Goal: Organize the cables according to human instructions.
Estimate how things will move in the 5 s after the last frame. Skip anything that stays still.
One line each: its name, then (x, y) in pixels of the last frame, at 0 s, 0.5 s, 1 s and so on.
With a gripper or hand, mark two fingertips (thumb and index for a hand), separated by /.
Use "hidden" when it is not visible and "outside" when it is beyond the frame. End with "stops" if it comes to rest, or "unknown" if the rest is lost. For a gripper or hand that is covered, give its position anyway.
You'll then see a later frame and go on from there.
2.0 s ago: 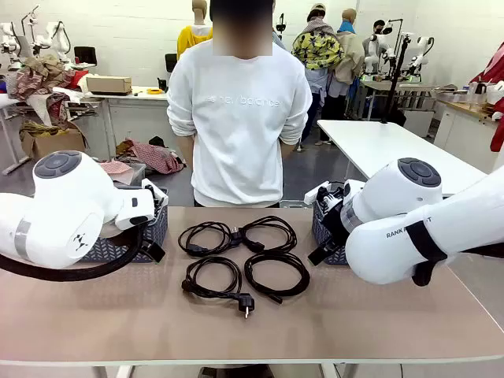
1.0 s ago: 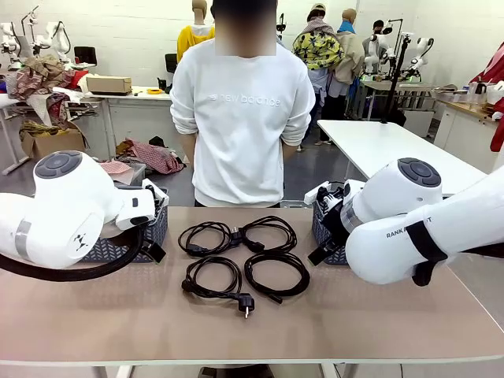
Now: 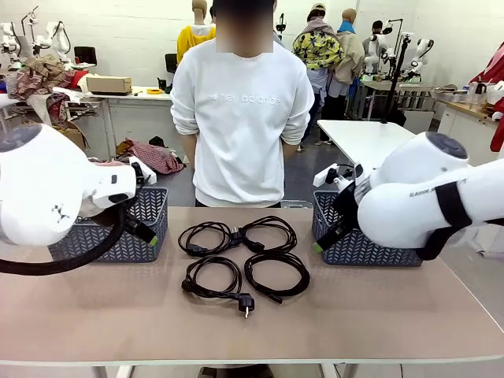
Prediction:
hand on the left: outside outside outside outside outside (196, 188)/(190, 195) (170, 173)/(161, 183) (146, 185)/(133, 203) stops
robot's left gripper: (153, 242)/(129, 226) (135, 235)/(117, 217) (121, 225)/(108, 209) (117, 220)/(105, 204) (117, 219)/(105, 204) (117, 219)/(105, 204) (117, 219)/(104, 204) (117, 219)/(104, 204) (117, 219)/(104, 204) (125, 222)/(114, 205) (164, 242)/(160, 219)
robot's right gripper: (336, 231)/(316, 248) (348, 217)/(331, 231) (354, 214)/(342, 225) (359, 212)/(348, 222) stops

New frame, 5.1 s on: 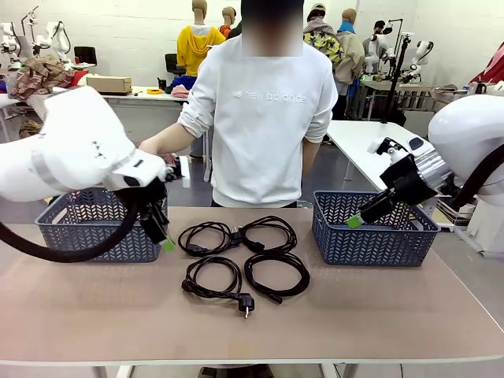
coiled black power cable: (216, 282) (216, 282) (216, 282) (216, 282) (216, 282) (216, 282) (216, 282) (216, 282) (216, 282) (216, 278) (202, 239)
hand on the left: (143, 185)/(131, 204) (146, 186)/(134, 204) (149, 187)/(137, 205) (150, 187)/(138, 205) (151, 186)/(140, 205) (153, 186)/(141, 204) (154, 185)/(142, 204) (153, 185)/(142, 204) (153, 184)/(141, 203) (155, 183)/(144, 201) outside
robot's left gripper: (170, 247)/(167, 224) (191, 273)/(192, 248) (191, 276)/(192, 250) (194, 281)/(196, 255) (210, 294)/(211, 268) (214, 306)/(216, 280) (215, 307)/(218, 281) (214, 306)/(216, 289) (216, 299)/(217, 296) (216, 298)/(216, 294) (209, 256)/(209, 252)

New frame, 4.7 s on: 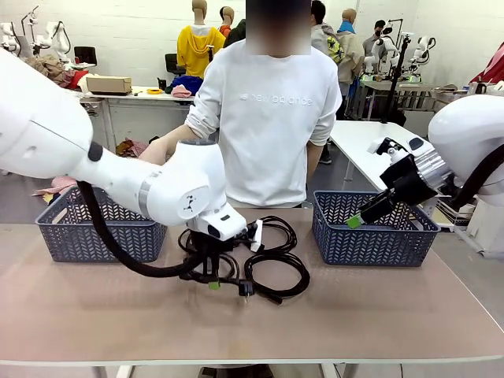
coiled black power cable: (215, 272) (193, 217) (154, 192) (130, 183) (114, 192) (114, 206) (113, 220) (113, 234) stops
robot's left gripper: (216, 289)/(216, 284) (194, 232)/(195, 227) (153, 202)/(153, 199) (130, 194)/(130, 190) (115, 202)/(115, 198) (116, 209)/(115, 202) (117, 210)/(112, 194) (116, 211)/(109, 193) (119, 212)/(110, 194) (118, 212)/(109, 194) (133, 206)/(124, 189)

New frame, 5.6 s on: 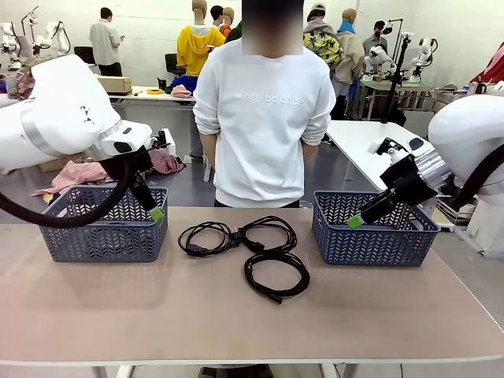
hand on the left: outside outside outside (210, 195)/(206, 202) (188, 191)/(181, 202) (160, 186)/(149, 202) (138, 183)/(124, 202) (137, 185)/(124, 203) (137, 186)/(124, 203) (138, 185)/(126, 201) (139, 184)/(128, 199)
robot's left gripper: (158, 217)/(150, 199) (164, 245)/(157, 224) (162, 263)/(155, 240) (163, 261)/(156, 239) (163, 261)/(156, 239) (163, 261)/(156, 239) (163, 261)/(156, 239) (167, 258)/(161, 235) (197, 245)/(192, 222) (211, 243)/(206, 221) (213, 242)/(208, 221)

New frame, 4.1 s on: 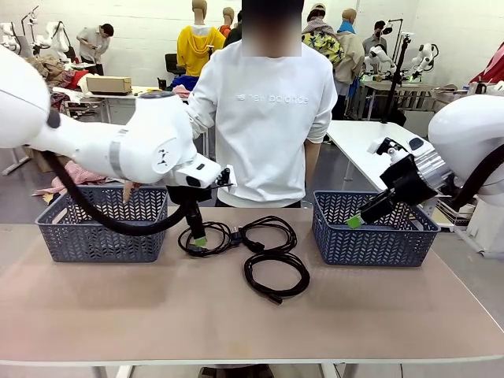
hand on the left: (137, 187)/(124, 203) (138, 185)/(126, 201) (139, 184)/(128, 199) (141, 182)/(130, 197) (143, 181)/(133, 197) (144, 180)/(135, 197) (145, 180)/(136, 196) (146, 180)/(138, 196) (147, 178)/(138, 192) (148, 175)/(139, 189) (148, 172)/(139, 185)
robot's left gripper: (201, 243)/(196, 221) (212, 243)/(207, 222) (213, 242)/(207, 221) (216, 246)/(210, 226) (220, 251)/(215, 233) (218, 257)/(215, 239) (218, 261)/(215, 242) (218, 261)/(216, 246) (217, 257)/(216, 251) (216, 254)/(215, 252) (215, 250)/(214, 247)

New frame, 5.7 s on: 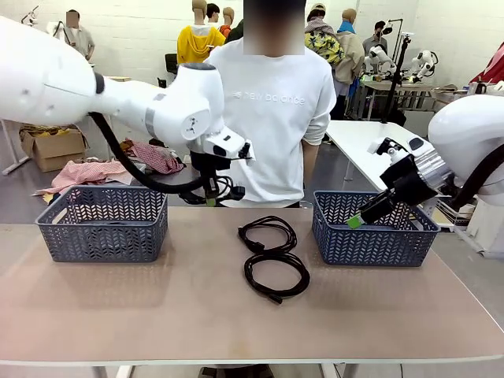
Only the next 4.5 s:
coiled black power cable: (210, 190) (161, 177) (123, 187) (115, 193) (115, 212) (117, 226) stops
robot's left gripper: (212, 204)/(211, 200) (161, 188)/(161, 184) (117, 201)/(117, 197) (114, 211)/(114, 208) (112, 213)/(111, 203) (113, 213)/(110, 193) (114, 212)/(110, 192) (115, 212)/(112, 193) (125, 210)/(121, 191) (146, 214)/(142, 192)

